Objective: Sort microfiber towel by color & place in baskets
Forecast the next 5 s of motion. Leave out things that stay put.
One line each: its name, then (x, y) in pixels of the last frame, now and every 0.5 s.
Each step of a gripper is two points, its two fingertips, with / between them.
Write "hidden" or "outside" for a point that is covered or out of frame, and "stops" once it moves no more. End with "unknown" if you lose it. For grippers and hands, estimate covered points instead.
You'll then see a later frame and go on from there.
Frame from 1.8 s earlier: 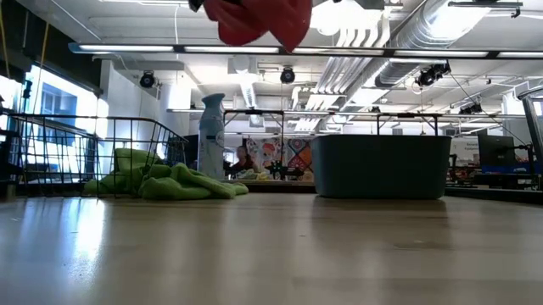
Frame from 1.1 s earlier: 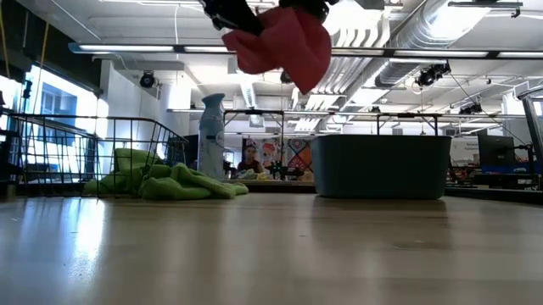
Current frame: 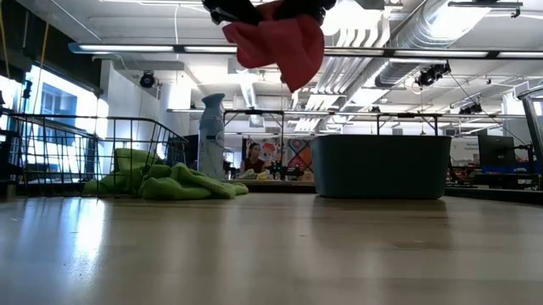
red microfiber towel: (278, 42) (278, 38) (277, 37) (277, 36) (294, 25) (340, 12) (368, 15) hidden hidden hidden hidden
robot's left gripper: (264, 24)/(264, 24) (264, 25)/(264, 24) (261, 30)/(264, 25) (242, 33)/(245, 19) (229, 15)/outside (206, 18)/outside (206, 20)/outside (207, 15)/outside stops
robot's right gripper: (276, 19)/(277, 28) (276, 18)/(276, 19) (276, 18)/(276, 18) (276, 17)/(276, 17) (291, 3)/(291, 3) outside outside outside outside outside outside

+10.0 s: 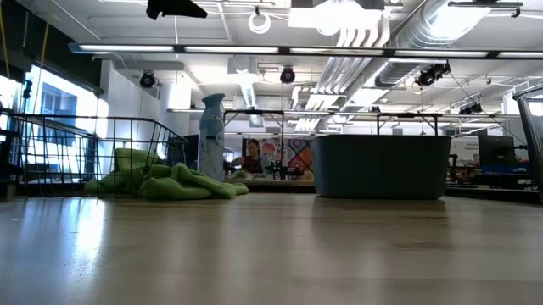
robot's left gripper: (208, 15)/outside (207, 15)/outside (205, 20)/(215, 1) (205, 21)/outside outside outside outside outside outside outside outside
robot's right gripper: outside outside outside outside outside outside outside outside outside outside outside/(314, 5)

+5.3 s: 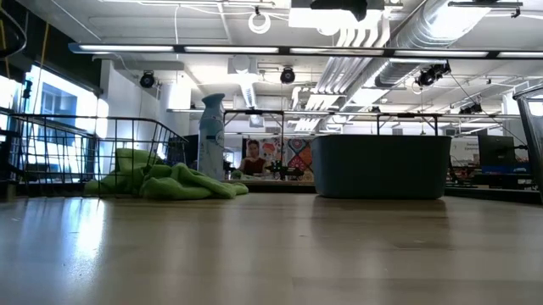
green microfiber towel: hidden hidden (31, 158) hidden hidden hidden hidden hidden hidden (166, 52) (150, 85)
robot's left gripper: outside outside outside outside outside outside outside outside outside (186, 29)/(186, 29) (136, 71)/(136, 71)
robot's right gripper: outside/(311, 7) outside/(311, 7) outside/(311, 7) outside/(312, 8) outside/(313, 10) outside outside outside outside outside outside

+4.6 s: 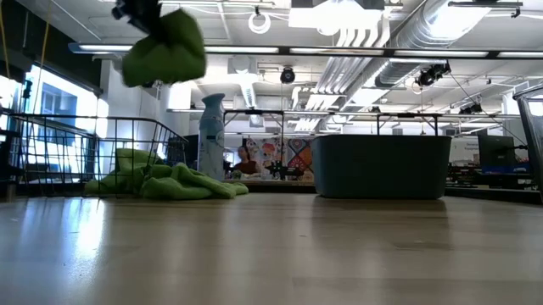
green microfiber towel: (166, 52) (146, 93) (126, 134) (105, 175) stops
robot's left gripper: (170, 45)/(170, 45) (134, 77)/(134, 77) (129, 132)/(129, 132) (121, 172)/(121, 172) (116, 180)/(121, 181) (120, 173)/(133, 175) (124, 157)/(137, 159) (127, 133)/(140, 136) (154, 69)/(169, 64) (176, 21)/(186, 8) outside

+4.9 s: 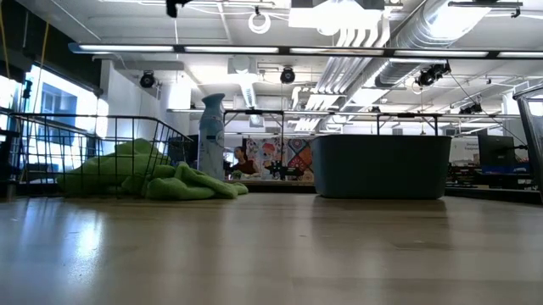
robot's left gripper: outside outside outside outside (277, 23)/(285, 14) (251, 106)/(259, 102) (227, 155)/(233, 156) (209, 161)/(213, 162) stops

